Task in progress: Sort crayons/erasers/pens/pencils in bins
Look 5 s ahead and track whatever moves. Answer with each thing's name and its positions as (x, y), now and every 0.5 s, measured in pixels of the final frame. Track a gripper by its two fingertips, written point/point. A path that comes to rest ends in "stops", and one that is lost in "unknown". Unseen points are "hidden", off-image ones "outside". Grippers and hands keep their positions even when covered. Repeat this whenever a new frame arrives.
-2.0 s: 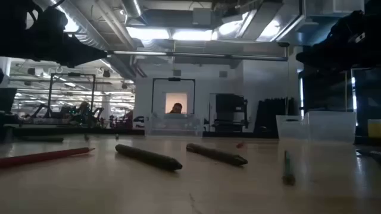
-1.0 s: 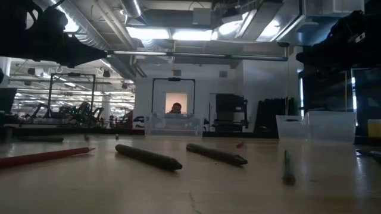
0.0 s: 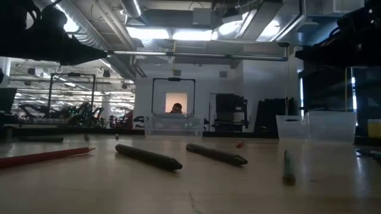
robot's left gripper: (107, 55)/(107, 55) (107, 50)/(107, 50) (109, 69)/(109, 69) (110, 62)/(111, 61) (114, 64)/(117, 61) (114, 60)/(117, 58) (128, 72)/(131, 70) (143, 82)/(146, 81) (144, 93)/(147, 93) (140, 107)/(143, 109) (140, 108)/(143, 109)
robot's right gripper: (295, 56)/(294, 56) (291, 57)/(291, 58) (289, 68)/(289, 69) (280, 72)/(281, 77) (275, 74)/(277, 79) (276, 74)/(279, 77) (276, 85)/(280, 89) (254, 78)/(253, 81) (245, 109)/(235, 110) (246, 146)/(235, 144) (243, 148)/(241, 148)

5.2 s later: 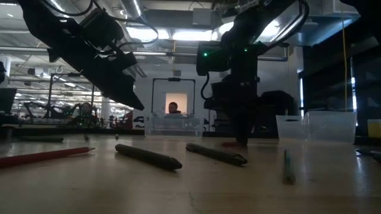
red crayon: (235, 144) (258, 107) (282, 97) (295, 124) (293, 137) stops
dark blue crayon: (369, 153) (369, 153) (369, 153) (369, 153) (369, 153) (369, 153) (369, 153) (369, 153) (367, 153) (360, 154) (331, 135)
robot's left gripper: (140, 108)/(143, 109) (140, 107)/(143, 109) (140, 108)/(143, 109) (141, 108)/(144, 108) (141, 107)/(144, 108) (140, 106)/(143, 108) (144, 102)/(147, 103) (147, 97)/(150, 98) (148, 96)/(151, 97) stops
robot's right gripper: (243, 147)/(241, 147) (247, 98)/(247, 98) (297, 96)/(299, 95) (307, 128)/(309, 128) (302, 130)/(307, 129) (264, 72)/(267, 74) (314, 99)/(306, 102) (380, 136)/(355, 138) outside/(355, 156) (368, 161)/(354, 160) (315, 143)/(312, 143)

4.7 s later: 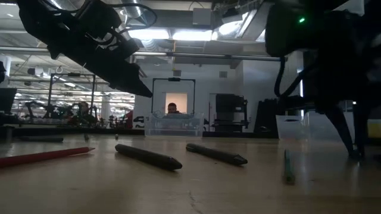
dark blue crayon: (356, 155) (314, 122) (285, 98) (297, 115) (299, 130) hidden hidden hidden hidden hidden hidden
robot's left gripper: (149, 95)/(152, 96) (149, 95)/(152, 96) (149, 95)/(152, 96) (148, 96)/(151, 97) (148, 96)/(151, 97) (148, 96)/(151, 97) (147, 97)/(150, 98) (147, 97)/(150, 98) (137, 102)/(141, 104) (115, 98)/(120, 100) (106, 101)/(111, 103)
robot's right gripper: (354, 159)/(351, 159) (289, 121)/(288, 121) (293, 101)/(294, 101) (303, 118)/(305, 118) (303, 125)/(305, 125) (303, 125)/(305, 125) (298, 125)/(305, 124) (252, 91)/(256, 92) (191, 95)/(196, 98) (139, 101)/(145, 104) (122, 115)/(129, 117)

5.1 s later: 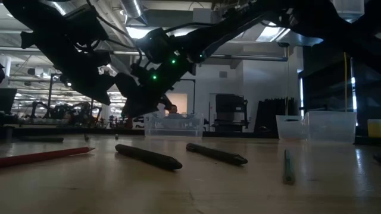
gray crayon: (117, 137) (117, 137) (117, 137) (117, 137) (117, 137) (121, 137) (126, 137) (140, 137) (154, 138) (169, 138) (184, 139)
robot's left gripper: (106, 101)/(111, 103) (108, 87)/(113, 88) (107, 79)/(112, 80) (107, 80)/(112, 80) (106, 81)/(111, 82) (106, 81)/(110, 82) (104, 82)/(109, 83) (104, 82)/(109, 83) (104, 82)/(108, 84) (99, 85)/(104, 86) (100, 84)/(105, 85)
robot's right gripper: (122, 117)/(129, 119) (115, 110)/(122, 112) (122, 113)/(129, 115) (111, 125)/(119, 127) (116, 132)/(124, 133) (117, 135)/(125, 136) (121, 141)/(128, 141) (128, 147)/(130, 147) (155, 133)/(157, 133) (173, 140)/(174, 139) (231, 115)/(232, 115)

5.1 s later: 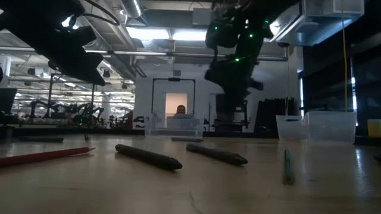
gray crayon: (187, 139) (189, 140) (189, 140) (213, 130) (252, 113) (287, 111) (296, 125) hidden hidden hidden hidden
robot's left gripper: (100, 83)/(105, 84) (100, 82)/(105, 83) (100, 82)/(105, 84) (100, 84)/(105, 85) (100, 84)/(105, 85) (99, 89)/(104, 91) (101, 92)/(106, 94) (108, 98)/(112, 100) (98, 113)/(99, 114) (94, 82)/(96, 84) (90, 79)/(93, 81)
robot's right gripper: (224, 114)/(225, 114) (185, 127)/(190, 128) (184, 144)/(188, 143) (192, 144)/(193, 144) (229, 111)/(230, 111) (294, 113)/(295, 113) (298, 122)/(303, 120) (227, 87)/(232, 89) (162, 92)/(165, 95) (92, 98)/(98, 99) (55, 136)/(67, 134)

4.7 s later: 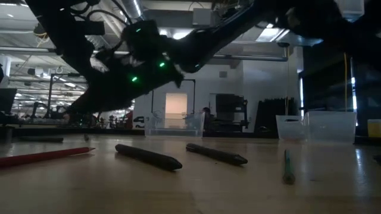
dark green crayon: (41, 139) (51, 139) (61, 139) (77, 137) (85, 127) (83, 113) (80, 99) (79, 91) hidden hidden hidden
robot's left gripper: (92, 79)/(94, 81) (91, 77)/(94, 80) (93, 75)/(97, 77) (89, 75)/(94, 78) (81, 93)/(87, 96) (94, 97)/(99, 99) (102, 102)/(108, 103) (108, 113)/(115, 114) (101, 124)/(108, 126) (101, 125)/(108, 127) (101, 126)/(106, 128)
robot's right gripper: (67, 111)/(78, 112) (55, 139)/(65, 137) (63, 142)/(64, 142) (76, 139)/(77, 139) (87, 124)/(88, 125) (96, 96)/(96, 98) (96, 99)/(97, 100) (89, 82)/(90, 83) (104, 70)/(105, 70) (113, 56)/(114, 57) (125, 62)/(126, 63)

